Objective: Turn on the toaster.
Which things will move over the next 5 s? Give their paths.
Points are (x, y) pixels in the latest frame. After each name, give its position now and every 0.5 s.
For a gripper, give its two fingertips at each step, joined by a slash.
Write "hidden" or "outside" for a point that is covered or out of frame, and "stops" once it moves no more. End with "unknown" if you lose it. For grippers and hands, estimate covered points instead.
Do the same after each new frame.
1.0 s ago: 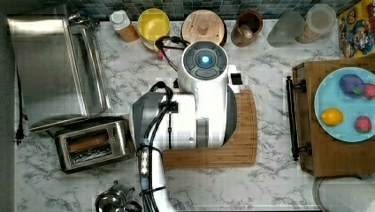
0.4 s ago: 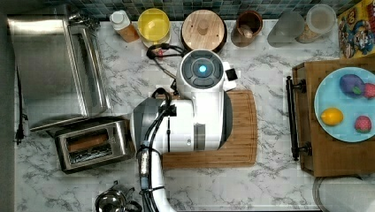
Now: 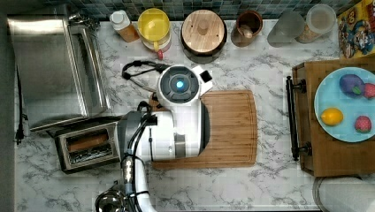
gripper: (176, 105)/(171, 103) (153, 121)/(148, 121) (143, 129)/(137, 130) (140, 130)/(135, 130) (136, 133)/(131, 134) (132, 134)/(126, 135) (136, 134)/(131, 134) (137, 131)/(131, 132) (138, 128)/(133, 129) stops

